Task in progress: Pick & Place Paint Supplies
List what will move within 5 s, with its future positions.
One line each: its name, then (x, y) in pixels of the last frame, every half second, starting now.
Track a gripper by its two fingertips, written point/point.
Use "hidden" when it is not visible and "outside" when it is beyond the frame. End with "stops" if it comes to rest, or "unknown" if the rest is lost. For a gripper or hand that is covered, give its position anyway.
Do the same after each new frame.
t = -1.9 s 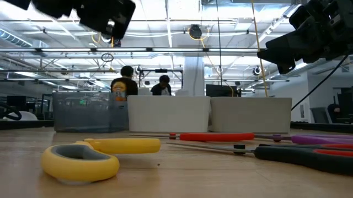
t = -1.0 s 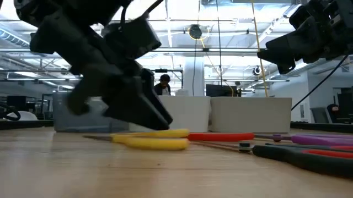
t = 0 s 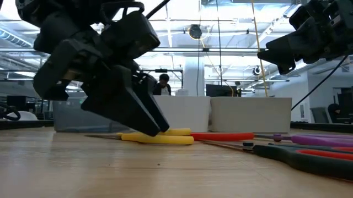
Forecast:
yellow scissors: (148, 137) (148, 137) (147, 137) (145, 128) (144, 84) (166, 39) (184, 36) (187, 45) (185, 47) (180, 45) (178, 46)
robot's left gripper: (168, 129)/(158, 133) (160, 145)/(150, 149) (149, 165)/(139, 169) (142, 170)/(141, 170) (148, 114)/(148, 114) outside (205, 16)/(205, 15) (209, 19)/(209, 18) (208, 45)/(208, 45) (202, 47)/(202, 47) (200, 49)/(200, 49)
robot's right gripper: (265, 51)/(258, 59) (265, 51)/(258, 59) (265, 51)/(258, 59) (265, 51)/(258, 59) (265, 50)/(258, 59) (265, 50)/(258, 59) (265, 50)/(258, 59) (265, 48)/(258, 59) (254, 19)/(247, 36) (206, 19)/(205, 45) (192, 41)/(194, 62)

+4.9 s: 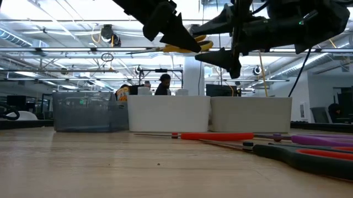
yellow scissors: (176, 47) (182, 42) (188, 38) (207, 37) (249, 64) (255, 89) (255, 94) (255, 95) hidden hidden hidden
robot's left gripper: (200, 49)/(200, 49) (200, 49)/(200, 49) (206, 45)/(207, 44) (212, 16)/(213, 12) (210, 24)/(211, 19) (209, 30)/(211, 26) (210, 29)/(212, 23) (210, 29)/(212, 23) (210, 31)/(212, 25) (208, 37)/(211, 32) (204, 44)/(207, 37)
robot's right gripper: (192, 39)/(195, 61) (193, 47)/(193, 53) (195, 39)/(195, 40) (222, 32)/(222, 33) (265, 56)/(265, 57) (266, 81)/(266, 82) (259, 82)/(260, 83) (253, 79)/(255, 81) (248, 40)/(244, 49) (282, 38)/(270, 47) outside/(338, 141)

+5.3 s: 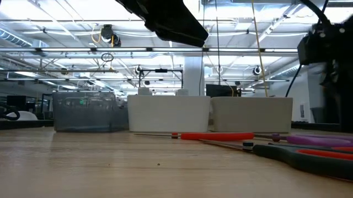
purple scissors: (307, 139) (307, 139) (308, 133) (308, 108) (297, 60) (279, 65) (269, 85) (262, 93) stops
red scissors: (202, 136) (202, 136) (183, 137) (146, 139) (143, 138) stops
black and red scissors: (293, 155) (293, 155) (288, 154) (277, 152) stops
robot's right gripper: outside/(349, 138) outside/(345, 152) (342, 154)/(340, 153) (337, 117)/(337, 117) (304, 69)/(304, 69) (277, 63)/(277, 63) (274, 86)/(274, 86) (260, 94)/(260, 94) (262, 94)/(261, 94) (267, 93)/(266, 93) (265, 93)/(265, 93)

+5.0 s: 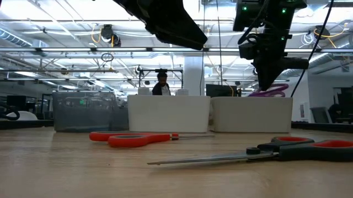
purple scissors: (263, 93) (269, 99) (271, 97) hidden hidden hidden hidden hidden hidden hidden hidden
robot's left gripper: (203, 48)/(206, 42) (203, 48)/(206, 42) (202, 49)/(205, 43) (202, 49)/(205, 44) (202, 49)/(205, 44) (201, 52)/(205, 47) (200, 55)/(205, 50) (155, 91)/(148, 84) (119, 123)/(108, 121) (122, 143)/(119, 148) (124, 145)/(123, 145)
robot's right gripper: (265, 93)/(265, 93) (268, 100)/(268, 100) (270, 98)/(269, 97) (264, 102)/(264, 101) (256, 100)/(252, 96) (249, 96)/(244, 90) (252, 83)/(246, 78) (255, 73)/(248, 70) (248, 69)/(242, 67) (242, 63)/(237, 61) (240, 58)/(236, 57)

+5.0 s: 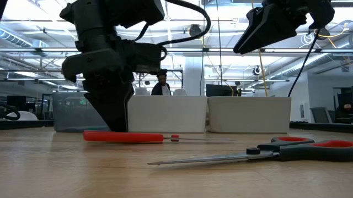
red scissors: (148, 137) (186, 74) (211, 1) (217, 2) (224, 2) (233, 4) (236, 9) (237, 9) (237, 10) (238, 10) (245, 35)
robot's left gripper: (124, 145)/(123, 145) (176, 89)/(176, 89) outside (231, 12)/(231, 11) outside (236, 13)/(236, 13) (235, 18)/(235, 17) (235, 19)/(235, 18) (234, 22)/(235, 22) (225, 25)/(230, 20) (202, 17)/(209, 9)
robot's right gripper: (240, 58)/(236, 57) (246, 32)/(243, 36) (253, 29)/(252, 32) (251, 35)/(248, 37) (258, 10)/(251, 15) outside outside/(236, 1) (237, 0)/(232, 12) outside/(227, 6) outside/(229, 5) (230, 27)/(230, 29)

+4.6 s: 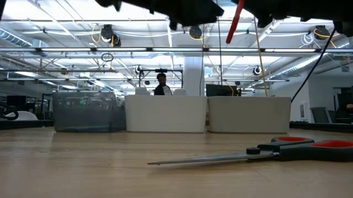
red scissors: (239, 9) (246, 42) (254, 74) (258, 94) hidden hidden hidden hidden hidden hidden hidden
black and red scissors: (278, 151) (278, 151) (278, 151) (278, 151) (278, 151) (278, 151) (278, 151) (280, 150) (276, 148) (268, 145) (264, 144)
robot's left gripper: (218, 20)/(225, 13) (203, 19)/(210, 12) (200, 28)/(207, 22) (200, 29)/(207, 22) (199, 29)/(207, 23) (197, 34)/(204, 29) (197, 34)/(204, 28) (196, 36)/(203, 30) (198, 31)/(206, 25) stops
robot's right gripper: outside/(232, 2) (231, 43)/(231, 44) (247, 84)/(245, 84) (249, 93)/(245, 92) (250, 93)/(244, 91) (239, 70)/(231, 74) (294, 63)/(255, 76) (329, 148)/(281, 143) (321, 168)/(295, 161) (302, 165)/(293, 163) (294, 161)/(282, 158)

